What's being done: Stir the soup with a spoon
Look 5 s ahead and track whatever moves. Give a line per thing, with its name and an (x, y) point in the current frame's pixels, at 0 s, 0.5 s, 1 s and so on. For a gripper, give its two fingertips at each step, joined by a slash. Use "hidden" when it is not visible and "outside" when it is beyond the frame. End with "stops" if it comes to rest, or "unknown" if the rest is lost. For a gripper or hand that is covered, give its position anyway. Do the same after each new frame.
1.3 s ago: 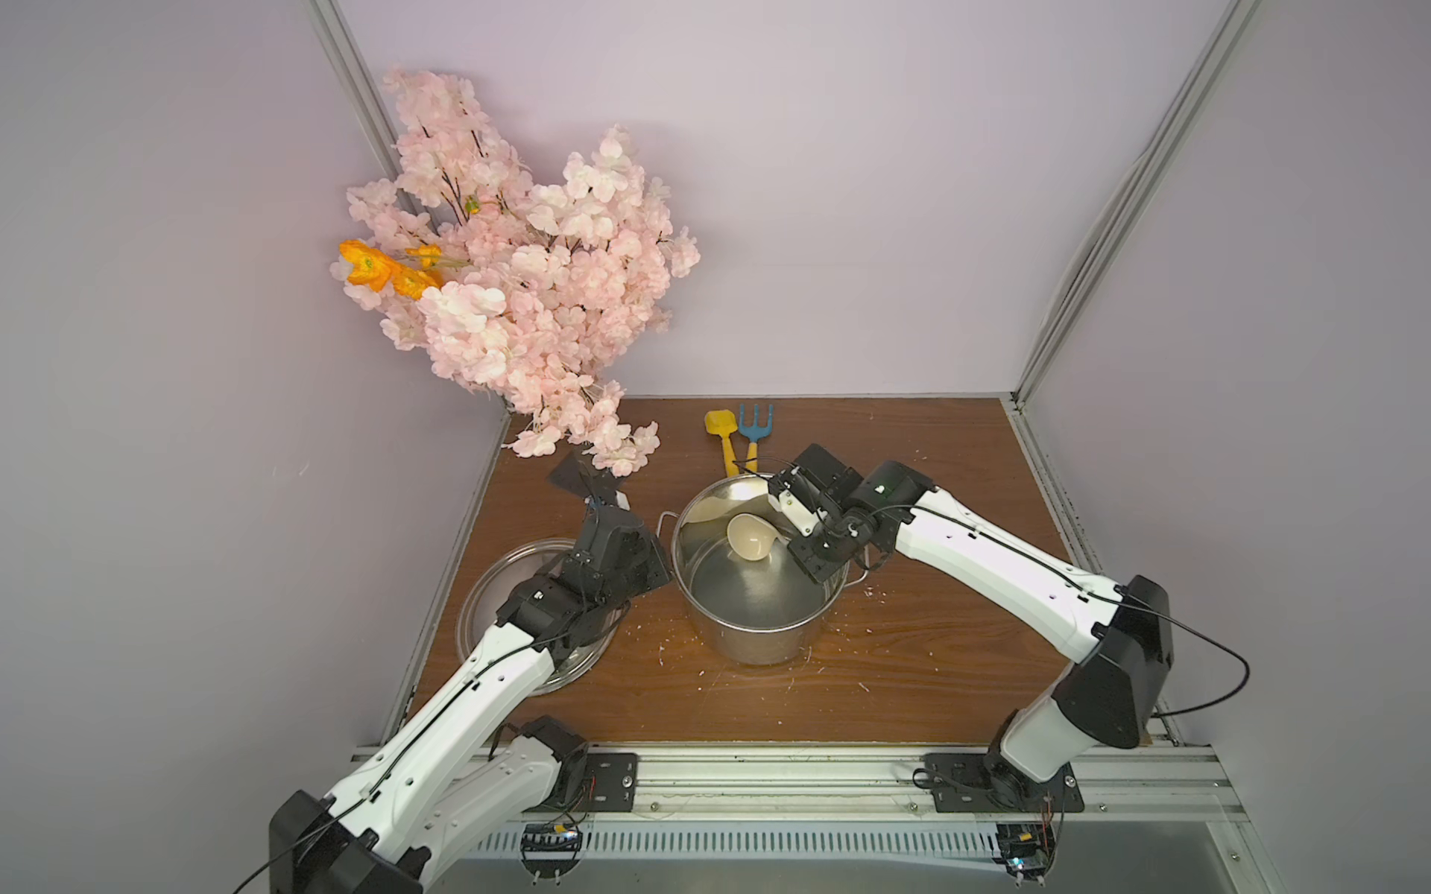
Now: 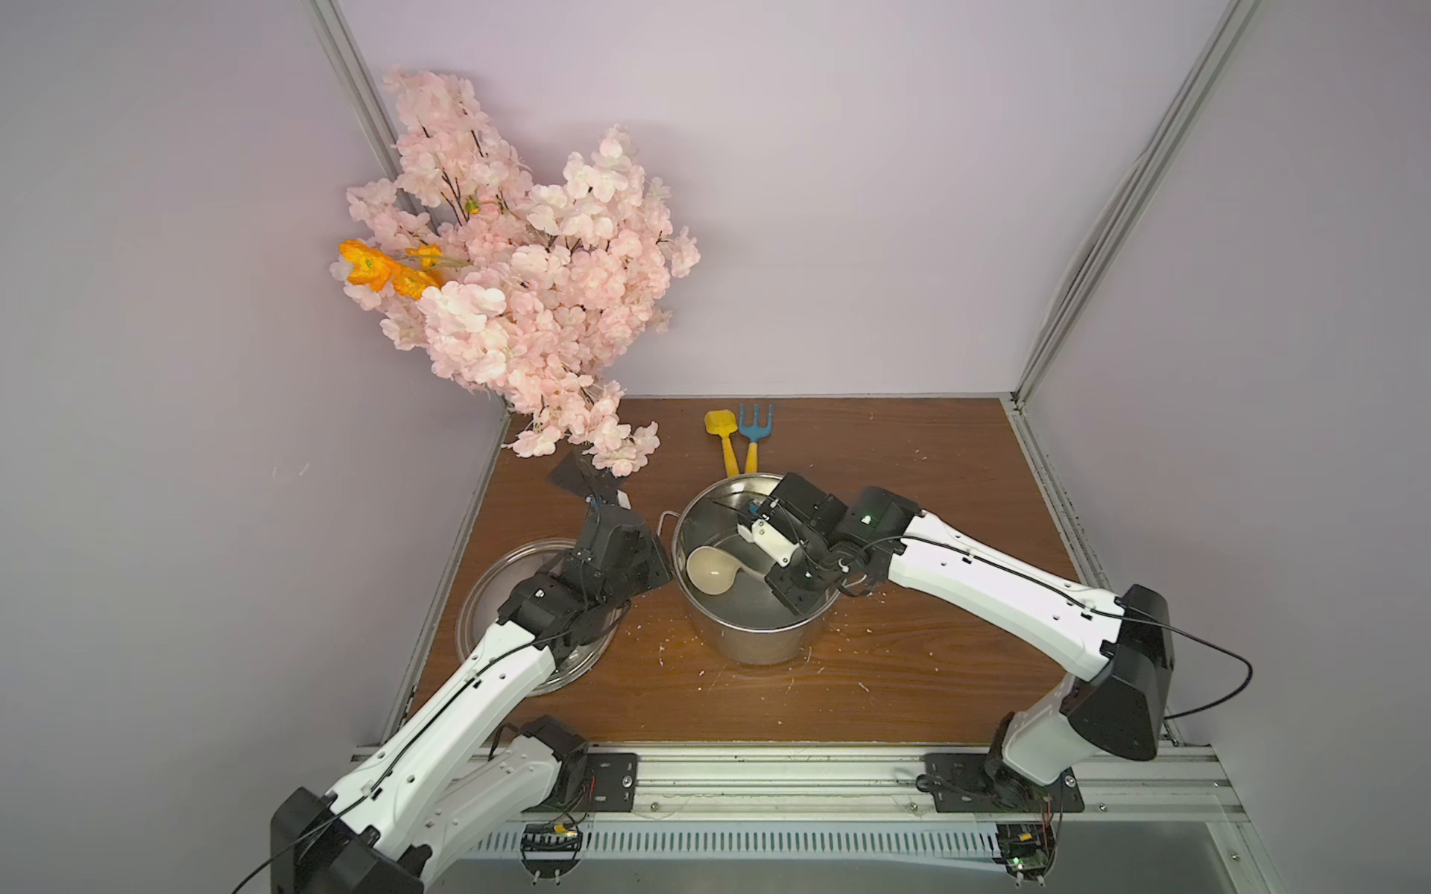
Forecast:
cream plastic ladle: (740, 570) (779, 548) (762, 572) (775, 554) (812, 499) (881, 446) (893, 486) (896, 516) stops
left gripper: (660, 543)/(671, 570) (660, 543)/(671, 570) (661, 543)/(673, 570) (665, 543)/(677, 574) (664, 531)/(675, 568) (651, 528)/(660, 568) (648, 533)/(656, 571) (639, 536)/(650, 576) (632, 520)/(648, 561) (627, 516)/(640, 555) (622, 516)/(630, 552)
right gripper: (760, 565)/(756, 579) (796, 549)/(789, 558) (785, 572)/(778, 583) (805, 561)/(799, 572) (853, 524)/(847, 536) (910, 488)/(907, 503) (916, 522)/(908, 534) (905, 544)/(897, 557) (934, 508)/(927, 536) stops

